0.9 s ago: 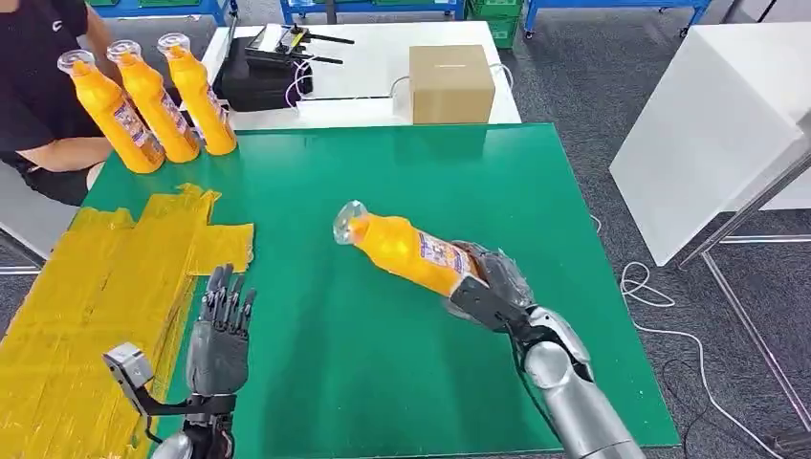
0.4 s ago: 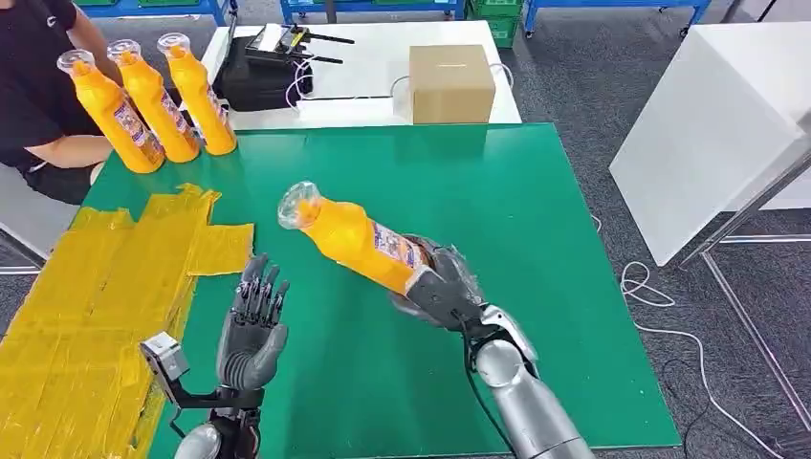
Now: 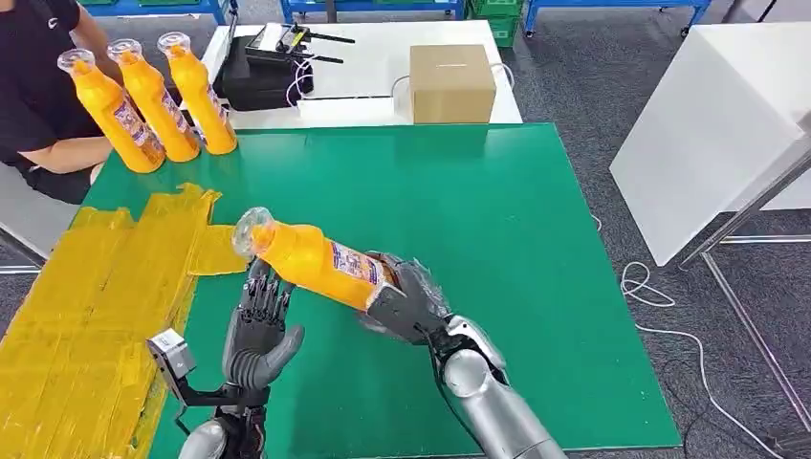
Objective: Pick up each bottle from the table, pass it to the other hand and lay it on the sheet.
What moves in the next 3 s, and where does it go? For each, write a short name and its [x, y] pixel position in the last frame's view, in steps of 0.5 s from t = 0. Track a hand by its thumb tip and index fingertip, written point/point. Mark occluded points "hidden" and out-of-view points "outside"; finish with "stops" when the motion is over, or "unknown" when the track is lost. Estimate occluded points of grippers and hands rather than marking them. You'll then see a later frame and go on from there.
orange juice bottle: [322, 265] [269, 304] [237, 339] [240, 339] [217, 322] [170, 334] [152, 335]
left robot hand: [300, 327]/[291, 282] [295, 325]/[289, 280] [272, 347]/[271, 302] [278, 344]/[276, 317] [261, 329]/[243, 307] [203, 342]/[203, 292] [186, 346]/[177, 278]
right robot hand: [362, 317]/[371, 252] [316, 354]/[323, 290] [285, 379]/[286, 322] [282, 388]/[282, 320] [297, 388]/[288, 314] [326, 360]/[321, 287] [345, 347]/[332, 285]

